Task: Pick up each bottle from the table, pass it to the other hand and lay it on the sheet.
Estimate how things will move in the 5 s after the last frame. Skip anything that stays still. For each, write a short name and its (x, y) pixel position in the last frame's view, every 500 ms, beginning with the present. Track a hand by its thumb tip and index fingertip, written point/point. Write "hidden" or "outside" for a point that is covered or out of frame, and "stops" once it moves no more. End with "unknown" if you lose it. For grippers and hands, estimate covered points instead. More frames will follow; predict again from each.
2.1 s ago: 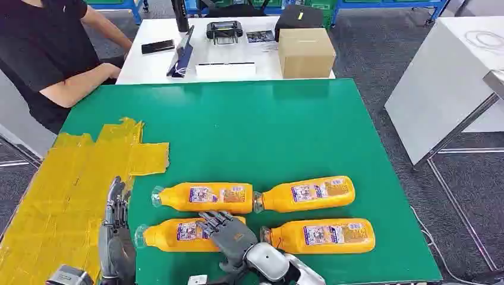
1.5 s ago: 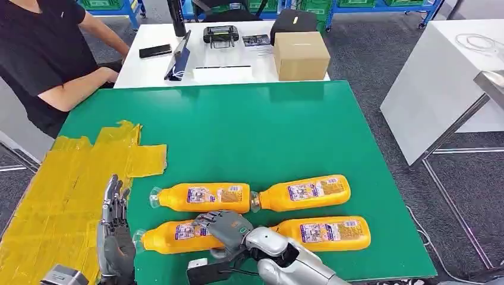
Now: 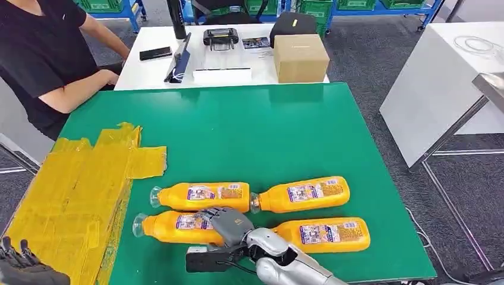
orange juice bottle: (190, 228) (186, 225) (183, 223) (187, 217) (183, 223) (174, 228) (165, 234) (164, 233) (158, 235) (152, 238) (145, 241)
left robot hand: (65, 280)/(25, 242) (67, 257)/(36, 241) (68, 235)/(46, 239) (111, 238)/(106, 212) (131, 253)/(129, 213) (146, 259)/(140, 220) (161, 265)/(151, 227) (163, 265)/(155, 214) (164, 258)/(152, 211) (163, 248)/(147, 211) (163, 239)/(143, 211)
right robot hand: (206, 246)/(194, 215) (206, 252)/(200, 214) (206, 257)/(205, 213) (209, 254)/(211, 208) (206, 260)/(207, 213) (200, 262)/(197, 217) (194, 264)/(187, 220) (192, 262)/(185, 220) (186, 263)/(178, 222) (180, 263)/(169, 224) (173, 264)/(161, 227)

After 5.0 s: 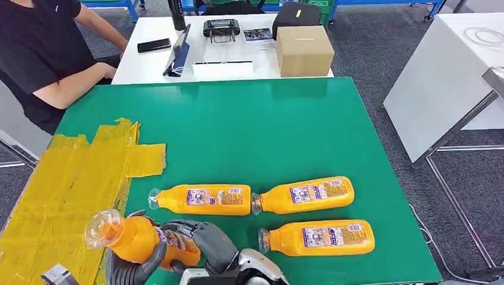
orange juice bottle: (145, 241) (122, 235) (96, 233) (119, 238) (130, 222) (133, 225) (137, 232) (120, 225) (76, 166) (131, 61) (142, 60)
orange juice bottle: (202, 199) (202, 199) (202, 199) (203, 198) (205, 196) (205, 198) (207, 198) (208, 202) (204, 203) (187, 194) (178, 198)
left robot hand: (163, 239)/(143, 211) (149, 232)/(121, 206) (126, 246)/(112, 200) (140, 254)/(145, 212) (144, 256)/(153, 202) (147, 255)/(151, 204) (110, 243)/(135, 199) (75, 245)/(109, 185) (66, 243)/(100, 184) (57, 231)/(85, 188) (80, 236)/(100, 196)
right robot hand: (173, 264)/(161, 227) (184, 266)/(187, 198) (214, 245)/(220, 182) (221, 220)/(220, 164) (218, 212)/(213, 160) (212, 208)/(203, 159) (211, 215)/(199, 173) (213, 218)/(210, 184) (214, 218)/(214, 186) (202, 213)/(198, 182) (200, 220)/(192, 186)
human hand on the left: (115, 68)/(121, 76) (115, 68)/(121, 76) (116, 68)/(121, 76) (117, 68)/(122, 76) (121, 67)/(126, 75) (117, 77)/(121, 87) (94, 157)/(90, 177) (85, 195)/(64, 230) (56, 144)/(57, 175) (140, 82)/(151, 95) (145, 80)/(156, 94)

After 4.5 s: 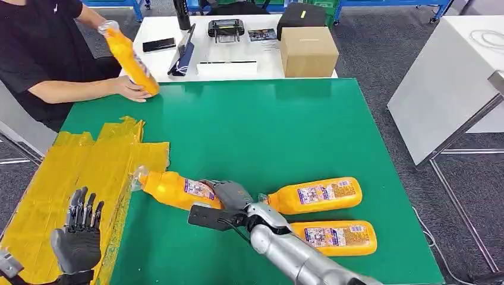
orange juice bottle: (131, 61) (142, 60) (152, 60) (162, 60) stops
orange juice bottle: (187, 194) (178, 198) (169, 203) (160, 207) (152, 219) (138, 235) (132, 237) (125, 231) (117, 225) (117, 217) (130, 205)
left robot hand: (57, 231)/(85, 188) (80, 236)/(100, 196) (102, 240)/(114, 203) (125, 245)/(128, 211) (133, 249)/(133, 206) (141, 254)/(134, 197) (141, 251)/(131, 200) (140, 242)/(126, 198) (139, 232)/(122, 196) (141, 229)/(125, 196) (146, 233)/(139, 199)
right robot hand: (202, 213)/(198, 182) (200, 220)/(192, 186) (198, 228)/(186, 189) (197, 236)/(180, 193) (190, 247)/(172, 204) (177, 261)/(157, 219) (175, 262)/(158, 219) (178, 259)/(168, 209) (182, 257)/(179, 199) (189, 253)/(191, 191) (202, 247)/(206, 185)
human hand on the left: (140, 82)/(151, 95) (145, 80)/(156, 94) (151, 77)/(161, 93) (156, 75)/(166, 92) (121, 31)/(127, 44) (118, 51)/(123, 61) (118, 56)/(123, 65) (118, 56)/(123, 65) (119, 57)/(123, 65) (119, 54)/(123, 63) (118, 49)/(123, 59)

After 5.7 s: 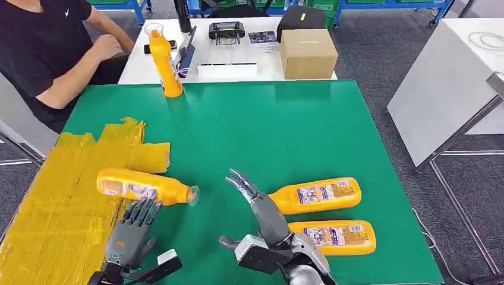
orange juice bottle: (146, 187) (133, 169) (120, 151) (106, 132) (124, 97) (142, 61) stops
orange juice bottle: (321, 239) (321, 239) (321, 239) (321, 239) (321, 239) (321, 239) (321, 239) (321, 239) (321, 239) (327, 242) (331, 247)
left robot hand: (153, 240)/(160, 202) (142, 243)/(136, 198) (131, 246)/(112, 194) (121, 250)/(88, 191) (116, 248)/(81, 191) (111, 247)/(74, 191) (111, 247)/(74, 191) (112, 244)/(76, 189) (114, 241)/(78, 187) (118, 233)/(86, 181) (122, 228)/(92, 177)
right robot hand: (220, 239)/(226, 178) (240, 246)/(248, 187) (261, 252)/(270, 195) (281, 258)/(292, 204) (299, 267)/(308, 211) (317, 276)/(323, 217) (319, 277)/(327, 219) (322, 267)/(329, 213) (323, 261)/(329, 210) (333, 261)/(336, 222) (341, 264)/(340, 230)
human hand on the left: (117, 41)/(122, 52) (106, 67)/(110, 81) (96, 94)/(97, 109) (86, 120)/(85, 138) (114, 99)/(119, 115) (142, 77)/(153, 93) (127, 46)/(135, 57) (129, 53)/(138, 65) (131, 57)/(139, 69) stops

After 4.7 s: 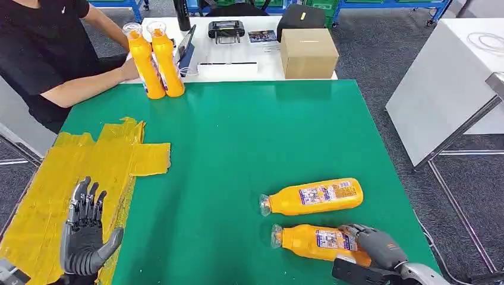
orange juice bottle: (329, 244) (332, 249) (321, 241) (280, 202) (222, 196) (152, 211) (138, 220) (138, 221) (140, 222) (141, 223) (146, 222)
left robot hand: (121, 229)/(89, 178) (123, 227)/(94, 177) (122, 230)/(94, 179) (120, 228)/(94, 178) (134, 230)/(111, 177) (158, 234)/(141, 177) (162, 237)/(142, 177) (165, 237)/(144, 178) (165, 237)/(148, 189) (168, 238)/(154, 195) (173, 232)/(156, 196)
right robot hand: (339, 261)/(339, 228) (343, 266)/(341, 231) (336, 261)/(331, 224) (293, 231)/(294, 191) (241, 228)/(243, 184) (184, 241)/(182, 196) (172, 251)/(169, 205) (169, 254)/(165, 209) (169, 255)/(165, 210) (168, 258)/(164, 211) (175, 259)/(171, 199)

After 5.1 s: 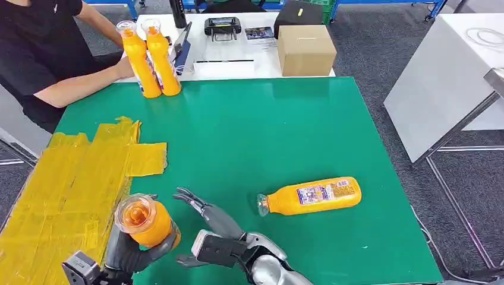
orange juice bottle: (147, 222) (143, 223) (115, 235) (117, 235) (126, 217) (131, 203) (135, 204) (117, 156) (99, 109) (92, 69) (125, 61)
left robot hand: (174, 231)/(156, 196) (166, 237)/(148, 203) (138, 246)/(141, 207) (139, 248)/(140, 208) (143, 242)/(143, 198) (151, 242)/(140, 196) (151, 239)/(139, 198) (139, 234)/(112, 190) (126, 229)/(85, 181) (116, 225)/(63, 174) (117, 224)/(63, 175)
right robot hand: (177, 259)/(173, 196) (186, 253)/(184, 191) (214, 240)/(217, 176) (217, 241)/(218, 176) (217, 237)/(217, 172) (217, 235)/(217, 171) (217, 236)/(217, 172) (239, 239)/(241, 177) (260, 241)/(265, 181) (284, 243)/(291, 184) (317, 239)/(324, 184)
human hand on the left: (129, 58)/(138, 70) (129, 58)/(138, 70) (129, 58)/(138, 70) (129, 58)/(138, 70) (131, 59)/(139, 71) (132, 59)/(141, 71) (125, 42)/(130, 48) (118, 58)/(128, 66) (112, 74)/(125, 85) (110, 86)/(127, 99) (126, 80)/(142, 96)

